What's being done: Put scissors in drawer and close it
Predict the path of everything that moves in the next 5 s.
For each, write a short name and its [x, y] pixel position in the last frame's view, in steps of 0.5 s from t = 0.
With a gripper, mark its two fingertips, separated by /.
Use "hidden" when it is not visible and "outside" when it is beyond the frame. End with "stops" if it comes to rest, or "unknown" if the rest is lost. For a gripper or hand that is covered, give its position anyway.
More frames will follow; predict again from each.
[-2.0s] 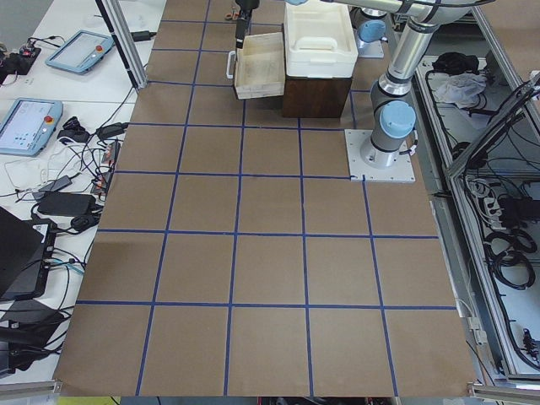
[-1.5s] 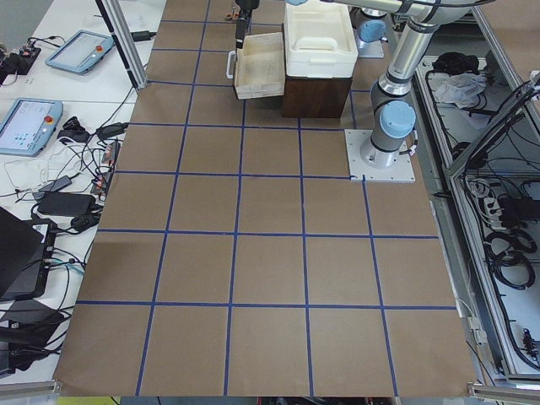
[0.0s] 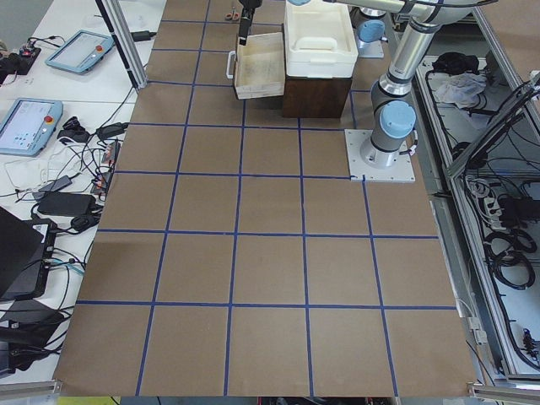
robot's left gripper: [242, 46]/[247, 28] [245, 48]/[249, 30] [245, 50]/[249, 33] [245, 54]/[249, 37] [245, 58]/[249, 40] [248, 62]/[251, 45] [249, 65]/[250, 47] [250, 68]/[250, 51] [251, 70]/[251, 53] [254, 63]/[254, 46] [254, 60]/[254, 43]
robot's right gripper: outside outside outside outside outside [244, 3]/[228, 3] [243, 8]/[227, 9] [244, 9]/[228, 10] [244, 11]/[229, 12] [240, 13]/[232, 14] [239, 9]/[233, 10]

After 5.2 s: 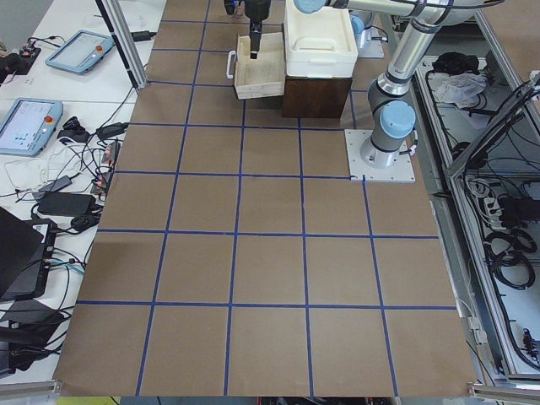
orange-handled scissors: hidden hidden hidden hidden [246, 34] [249, 47] [252, 59] [254, 68] stops
robot's left gripper: [254, 59]/[254, 41] [258, 60]/[257, 41] [259, 62]/[258, 43] [259, 60]/[259, 42] [258, 61]/[257, 44] [258, 61]/[257, 44] [261, 60]/[260, 43] [261, 62]/[260, 45] [262, 62]/[261, 45] [251, 64]/[251, 46] [232, 63]/[232, 45]
robot's right gripper: [238, 6]/[232, 7] outside outside [243, 13]/[235, 12] [253, 37]/[245, 36] [258, 55]/[250, 55] [260, 64]/[252, 63] [261, 62]/[249, 61] [259, 40]/[240, 35] [253, 15]/[241, 5] outside

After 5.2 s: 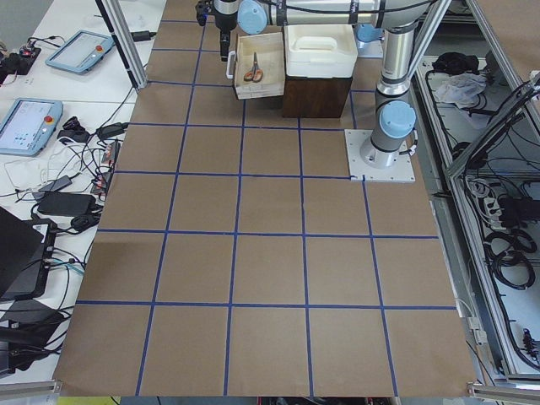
orange-handled scissors: [254, 71] [254, 71] [254, 71] [254, 71] [254, 71] [254, 71] [254, 71] [256, 70] [261, 70] [266, 69] hidden
wooden drawer with white handle: [258, 66] [258, 66] [258, 66] [258, 66] [258, 66] [258, 66] [258, 66] [261, 66] [266, 65] [271, 64] [282, 63]
robot's left gripper: [225, 62]/[226, 45] [212, 65]/[213, 50] [208, 74]/[208, 60] [208, 81]/[208, 67] [214, 81]/[214, 68] [223, 81]/[222, 68] [225, 86]/[225, 73] [229, 83]/[229, 71] [232, 77]/[232, 64] [238, 77]/[238, 64] [248, 77]/[248, 65]

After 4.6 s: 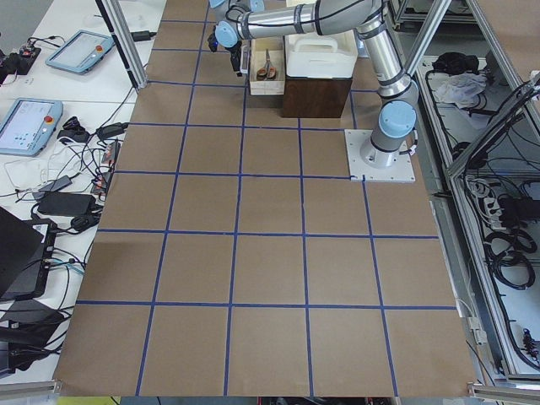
wooden drawer with white handle: [272, 64] [285, 63] [298, 62] [304, 62] stops
robot's left gripper: [240, 77]/[240, 64] [252, 77]/[252, 65] [268, 74]/[269, 63] [273, 73]/[274, 62] [267, 61]/[267, 49] [264, 37]/[265, 23] [272, 31]/[271, 15] [264, 35]/[264, 18] [257, 42]/[258, 24] [248, 56]/[250, 39] [250, 56]/[251, 39]

